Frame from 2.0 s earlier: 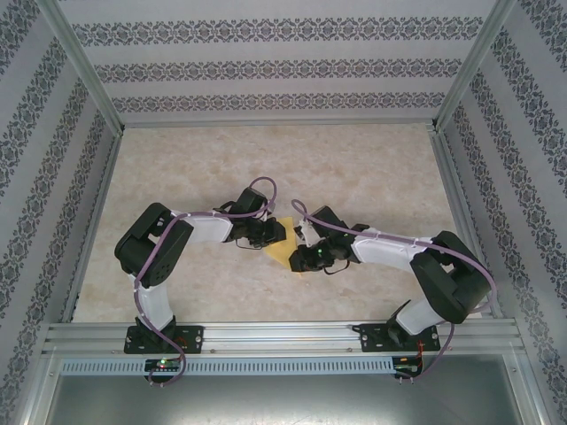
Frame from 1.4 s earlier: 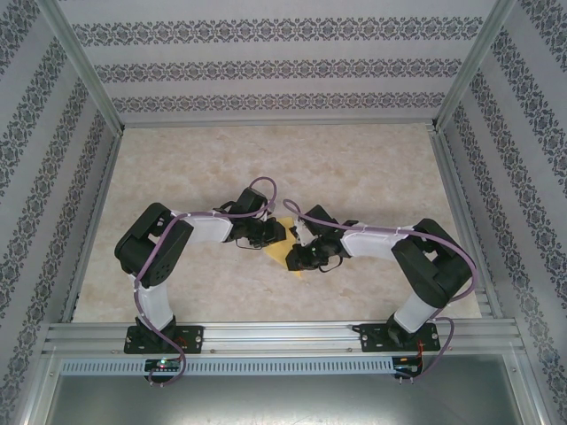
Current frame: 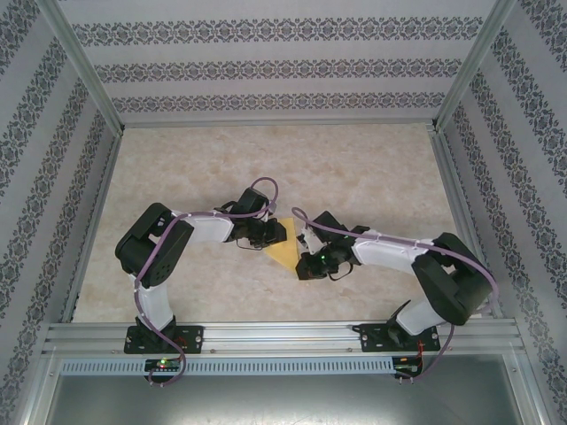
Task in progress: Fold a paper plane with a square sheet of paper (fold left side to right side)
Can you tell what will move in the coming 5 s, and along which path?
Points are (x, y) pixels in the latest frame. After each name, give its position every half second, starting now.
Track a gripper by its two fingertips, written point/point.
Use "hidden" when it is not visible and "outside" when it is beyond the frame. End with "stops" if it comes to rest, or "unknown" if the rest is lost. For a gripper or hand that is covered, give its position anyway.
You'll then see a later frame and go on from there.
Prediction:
robot's left gripper: (282, 241)/(286, 240) (282, 241)/(286, 240) (281, 240)/(286, 239) (284, 241)/(287, 241) (291, 248)/(293, 248) (291, 246)/(292, 245) (281, 221)/(282, 220) (268, 203)/(271, 201) (248, 206)/(255, 203) (269, 235)/(277, 231) (283, 231)/(290, 228)
robot's right gripper: (299, 277)/(300, 277) (290, 261)/(291, 261) (291, 262)/(291, 262) (291, 263)/(291, 263) (291, 263)/(291, 263) (292, 263)/(292, 263) (292, 263)/(292, 263) (292, 263)/(292, 263) (300, 231)/(311, 231) (314, 226)/(326, 226) (323, 227)/(336, 228)

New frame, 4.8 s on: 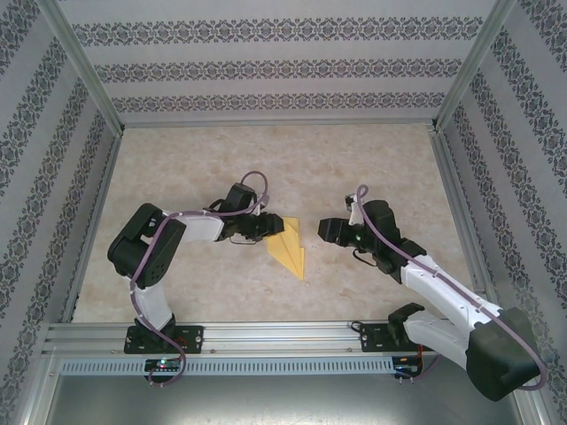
yellow paper sheet: (285, 243) (286, 242) (285, 212) (282, 205) (278, 198) (280, 206) (289, 215) (298, 223) (295, 235) (299, 239) (300, 239)
robot's left gripper: (277, 233)/(285, 230) (288, 229)/(290, 228) (276, 189)/(277, 188) (274, 176)/(275, 175) (274, 183)/(275, 182) (265, 191)/(276, 188) (204, 196)/(227, 193) (178, 208)/(205, 202) (179, 211)/(206, 205) (201, 218)/(225, 213) (247, 234)/(264, 228)
robot's right gripper: (319, 225)/(332, 226) (322, 226)/(341, 230) (305, 225)/(317, 233) (281, 223)/(287, 230) (286, 215)/(289, 218) (291, 221)/(292, 221) (309, 220)/(310, 219) (311, 225)/(311, 225) (301, 247)/(303, 241) (292, 267)/(306, 244) (309, 237)/(337, 229)

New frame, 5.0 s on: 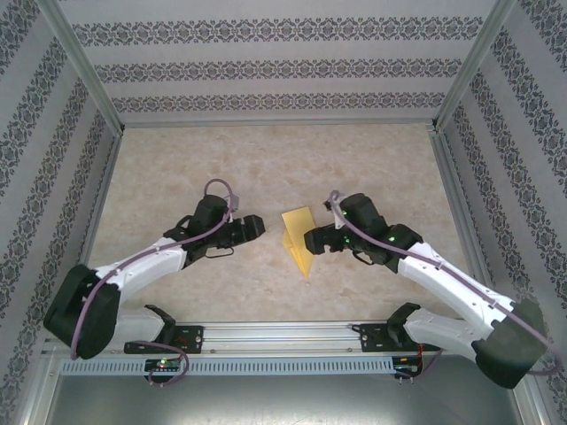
yellow paper sheet: (300, 239) (301, 239) (299, 236) (294, 231) (288, 231) (285, 233) (287, 241) (292, 251) (295, 257) stops
robot's left gripper: (246, 233)/(264, 227) (280, 250)/(293, 244) (298, 250)/(306, 246) (298, 242)/(298, 242) (280, 239)/(280, 239) (279, 244)/(279, 244) (279, 252)/(280, 252) (281, 256)/(284, 256) (265, 244)/(277, 246) (272, 262)/(286, 272) (288, 267)/(304, 282)
robot's right gripper: (308, 238)/(336, 229) (320, 231)/(345, 232) (326, 229)/(350, 232) (315, 231)/(336, 235) (299, 217)/(307, 219) (292, 212)/(293, 213) (297, 218)/(297, 218) (304, 230)/(304, 230) stops

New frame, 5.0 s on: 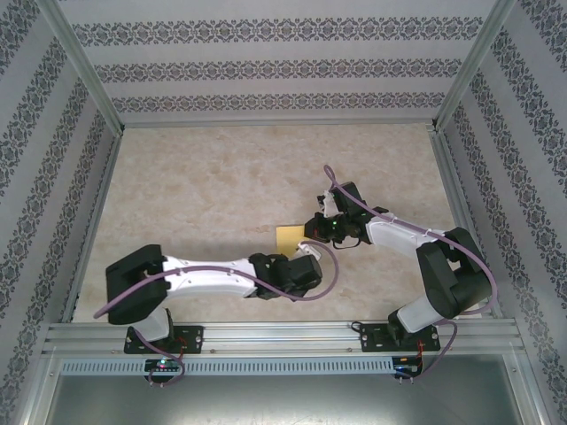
yellow paper sheet: (293, 256) (293, 256) (293, 256) (294, 255) (291, 249) (291, 244) (296, 240) stops
robot's left gripper: (288, 267)/(304, 282) (284, 267)/(296, 279) (287, 271)/(292, 277) (288, 273)/(290, 275) (287, 267)/(289, 268) (289, 263)/(290, 263) (293, 253)/(293, 253) (295, 254)/(296, 254) (297, 256)/(297, 256) (296, 258)/(299, 257) (287, 247)/(297, 246)
robot's right gripper: (304, 234)/(304, 234) (304, 234)/(304, 234) (303, 234)/(303, 234) (302, 230)/(307, 232) (330, 217)/(344, 221) (326, 238)/(339, 242) (305, 240)/(318, 243) (299, 236)/(311, 240) stops

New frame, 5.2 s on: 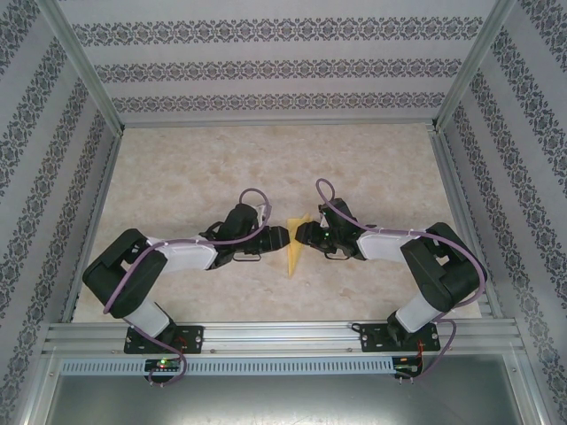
robot's right gripper: (298, 236)/(308, 241) (298, 237)/(308, 241) (297, 236)/(308, 241) (297, 219)/(318, 228) (290, 211)/(312, 222) (286, 214)/(308, 224) stops

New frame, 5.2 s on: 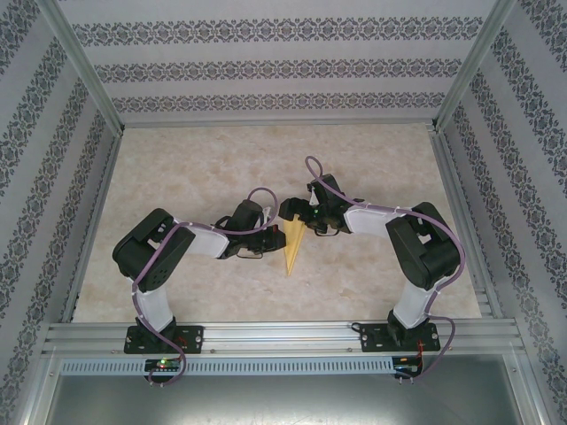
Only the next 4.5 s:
robot's left gripper: (286, 243)/(287, 243) (288, 243)/(288, 243) (288, 243)/(288, 243) (288, 243)/(288, 243) (288, 243)/(288, 243) (286, 242)/(290, 241) (290, 239)/(295, 238) (294, 261)/(298, 260) (294, 264)/(298, 263) (293, 265)/(294, 265)
robot's right gripper: (282, 214)/(304, 223) (285, 211)/(308, 220) (295, 224)/(295, 224) (296, 231)/(296, 231) (297, 233)/(297, 233) (297, 234)/(297, 234) (297, 234)/(297, 234) (297, 234)/(297, 234) (297, 234)/(297, 234) (302, 227)/(302, 227)

